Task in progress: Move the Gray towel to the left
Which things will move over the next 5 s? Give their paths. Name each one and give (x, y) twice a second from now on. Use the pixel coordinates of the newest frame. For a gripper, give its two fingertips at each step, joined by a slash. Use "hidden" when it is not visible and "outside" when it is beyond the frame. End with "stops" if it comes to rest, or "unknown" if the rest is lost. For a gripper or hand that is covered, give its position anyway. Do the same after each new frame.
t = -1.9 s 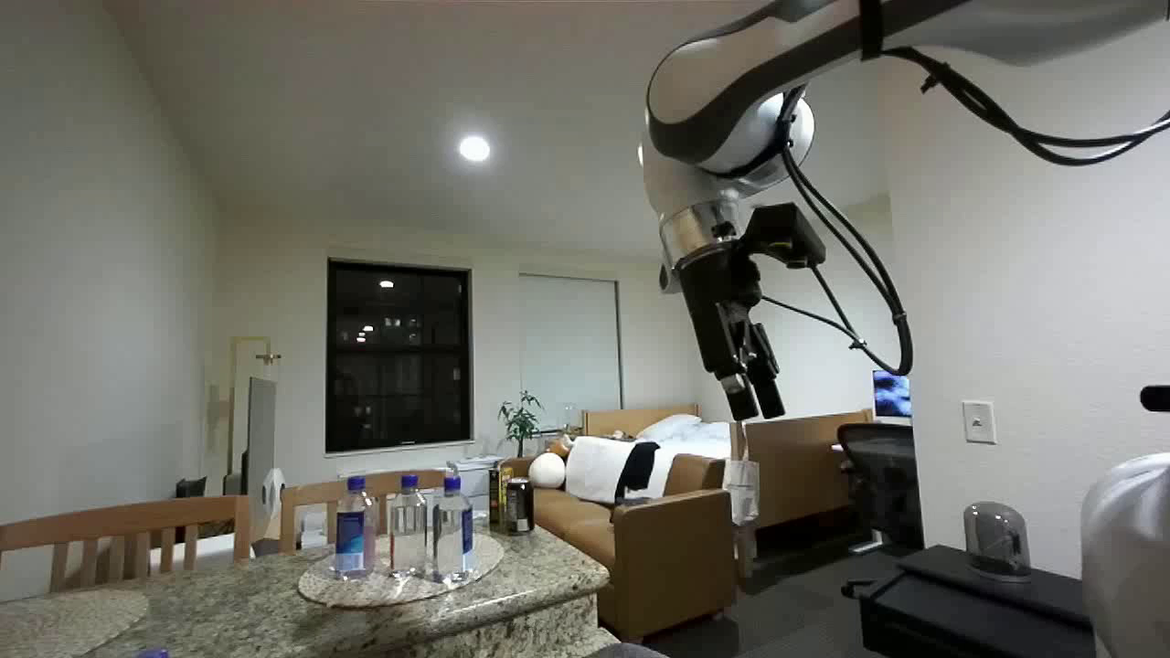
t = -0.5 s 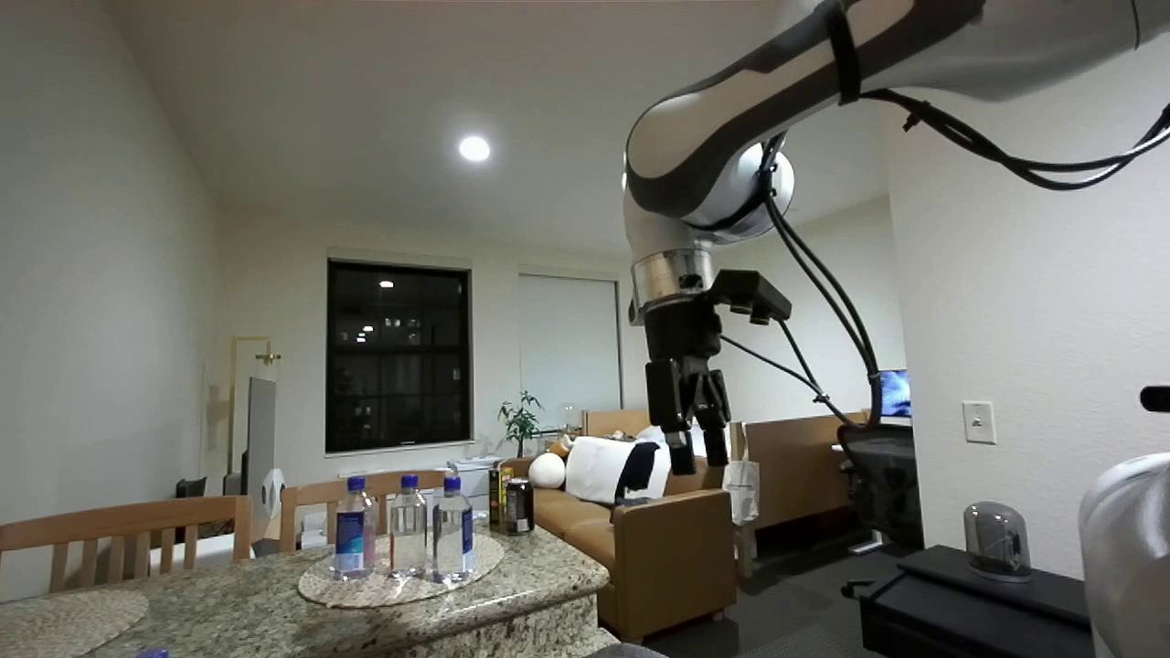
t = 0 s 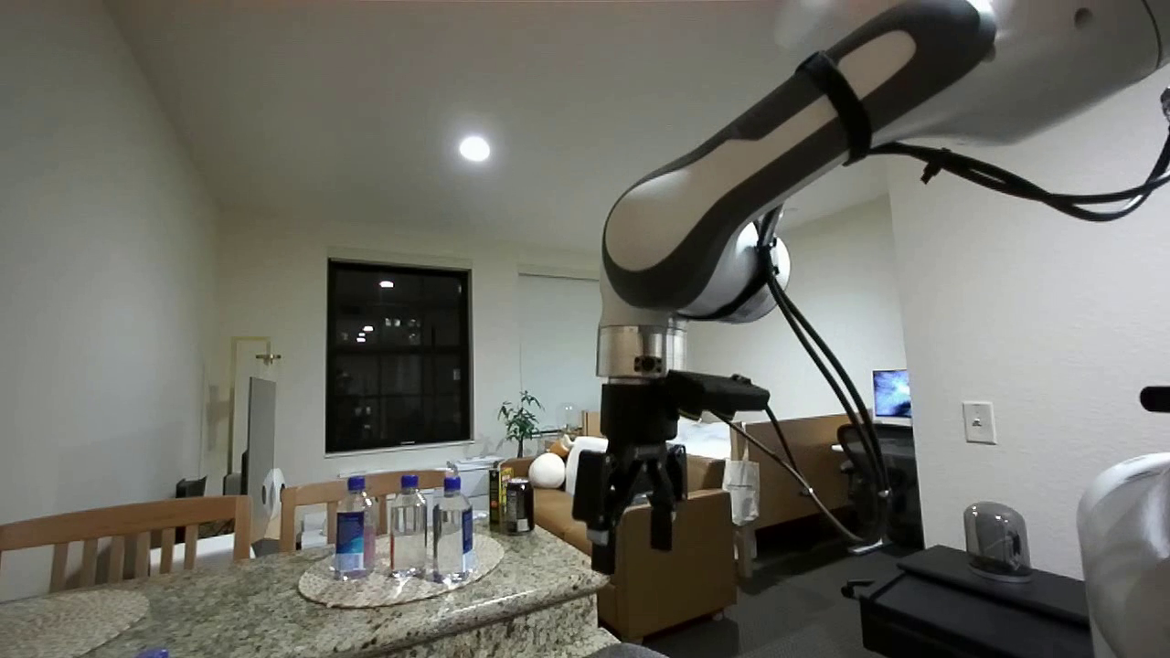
gripper: (660, 550)/(606, 572) (648, 574)/(589, 600) (642, 581)/(584, 612) (609, 630)/outside outside outside outside outside outside outside outside

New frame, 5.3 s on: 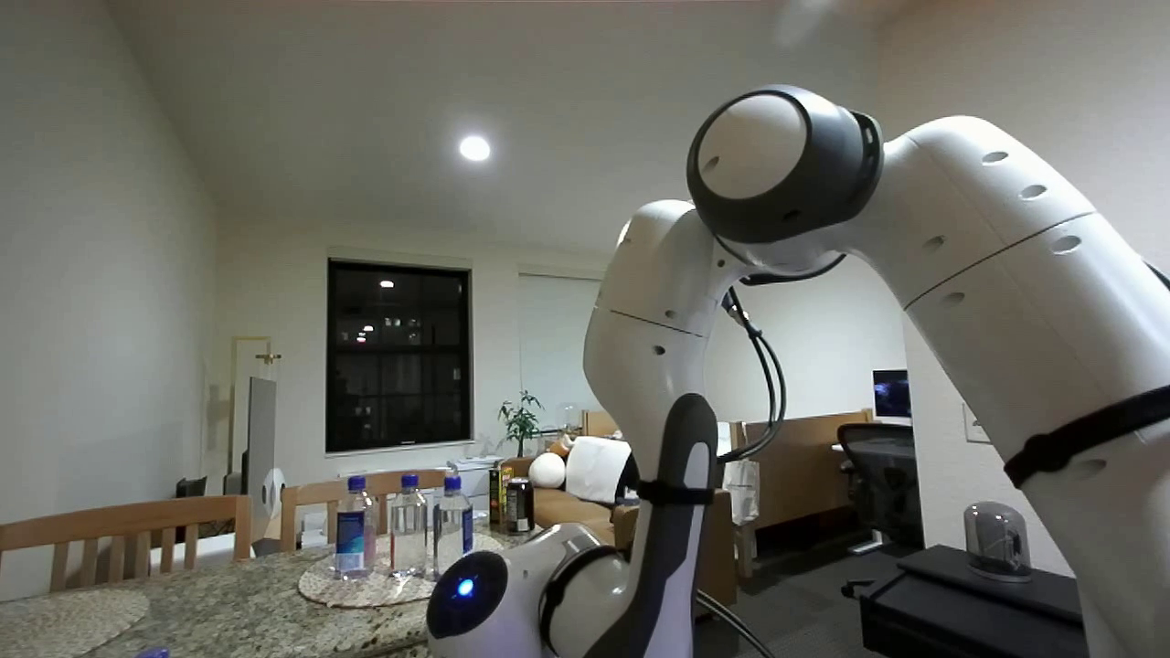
gray towel: hidden (620, 654) (569, 648) (491, 639) (402, 635) (309, 629) (161, 623) (193, 634) hidden hidden hidden
gripper: outside outside outside (485, 615)/(476, 621) (412, 637)/(401, 644) (299, 595)/(287, 600) (177, 592)/(161, 598) (223, 615)/(210, 621) outside outside (379, 620)/outside

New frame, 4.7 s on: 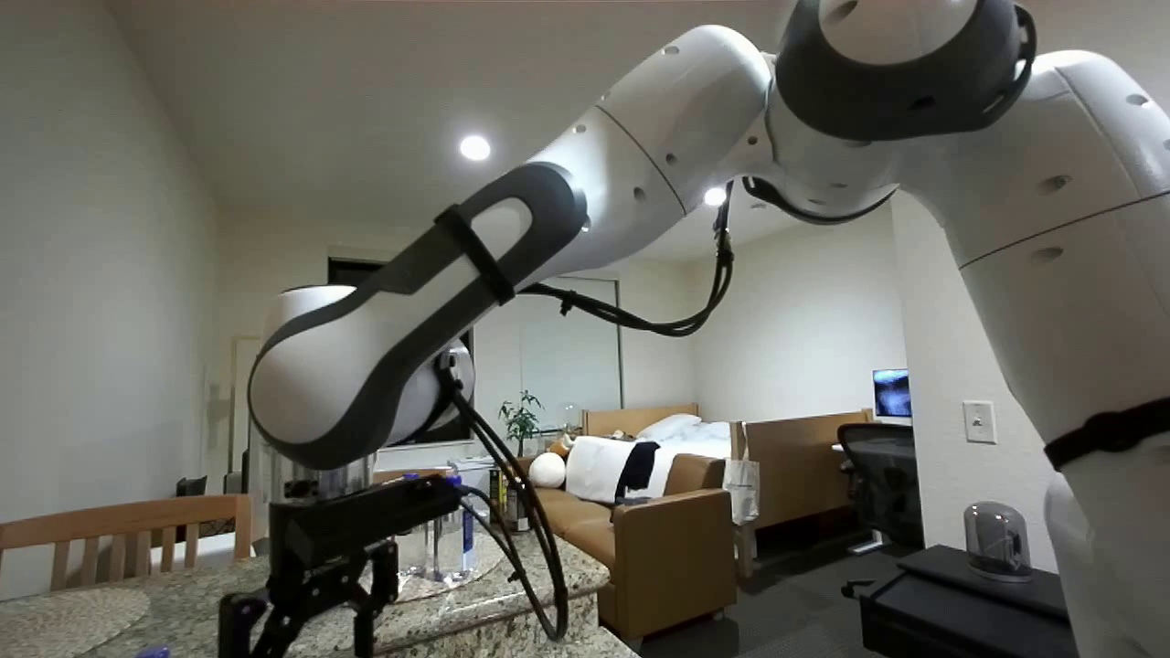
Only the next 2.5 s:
gripper: outside (402, 587)/(325, 614) (507, 542)/(464, 564) (589, 499)/(554, 526) (668, 460)/(622, 479) (687, 451)/(631, 462)

